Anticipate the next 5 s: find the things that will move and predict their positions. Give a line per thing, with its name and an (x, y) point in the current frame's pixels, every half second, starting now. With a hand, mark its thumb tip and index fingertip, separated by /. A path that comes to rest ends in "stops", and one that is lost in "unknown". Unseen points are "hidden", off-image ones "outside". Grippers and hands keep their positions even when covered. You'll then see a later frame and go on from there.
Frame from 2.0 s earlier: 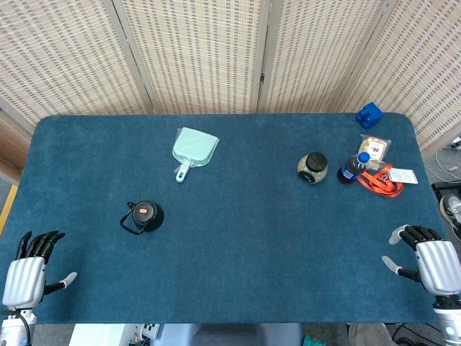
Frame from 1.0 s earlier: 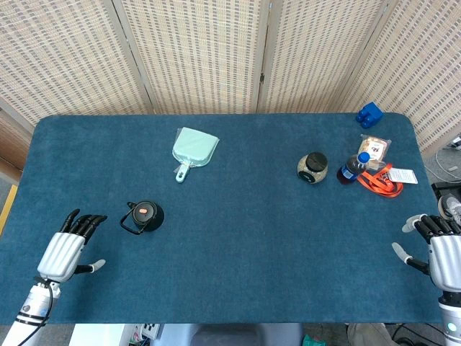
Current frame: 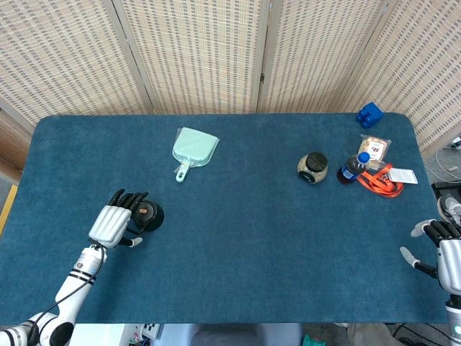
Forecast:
black teapot: (145, 217) (145, 217) (145, 217) (142, 213) (136, 205) (139, 196) (139, 196) (140, 196) (145, 204) (149, 210) (150, 213)
left robot hand: (142, 239)/(148, 193) (148, 237)/(152, 191) (154, 232)/(158, 187) (138, 228)/(138, 184) (122, 213)/(117, 169) (121, 198)/(115, 156) (124, 186)/(114, 170) (134, 181)/(122, 177) (147, 185)/(135, 181) (155, 196)/(143, 190) (158, 203)/(146, 191)
right robot hand: (401, 248)/(412, 234) (404, 249)/(415, 236) (406, 250)/(418, 237) (406, 251)/(417, 239) (406, 252)/(418, 240) (408, 253)/(419, 241) (405, 253)/(417, 241) stops

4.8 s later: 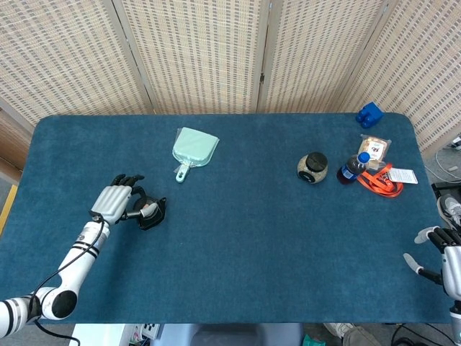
black teapot: (150, 213) (150, 213) (150, 213) (149, 213) (148, 214) (145, 216) (140, 218) stops
left robot hand: (156, 205)/(145, 196) (160, 200)/(148, 183) (162, 201)/(152, 177) (156, 212)/(153, 183) (146, 222)/(151, 188) (135, 224)/(142, 187) (127, 222)/(132, 183) (137, 221)/(135, 196) (143, 229)/(134, 211) (148, 235)/(135, 221) (149, 238)/(135, 223)
right robot hand: (404, 254)/(416, 241) (405, 254)/(416, 242) (406, 254)/(417, 243) (407, 254)/(418, 242) (406, 254)/(417, 242) (404, 254)/(415, 242) (403, 254)/(414, 242) (401, 253)/(412, 241) (403, 244)/(414, 231) (404, 241)/(416, 228) (406, 243)/(418, 231)

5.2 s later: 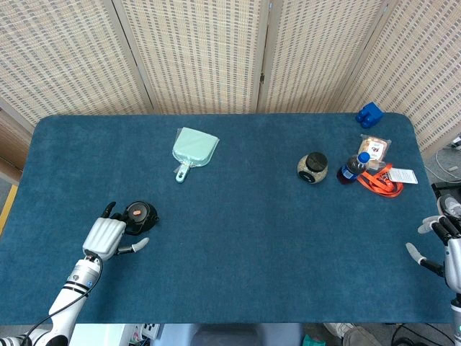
black teapot: (140, 218) (140, 219) (139, 221) (139, 222) (140, 224) (142, 228) (143, 229) (138, 228) (131, 227) stops
left robot hand: (148, 239)/(133, 223) (150, 240)/(134, 226) (152, 241)/(135, 228) (154, 245)/(137, 232) (156, 248)/(140, 236) (160, 246)/(142, 235) (160, 234)/(142, 228) (149, 220)/(134, 220) (137, 211)/(124, 215) (136, 213)/(122, 214) (135, 217)/(121, 213)

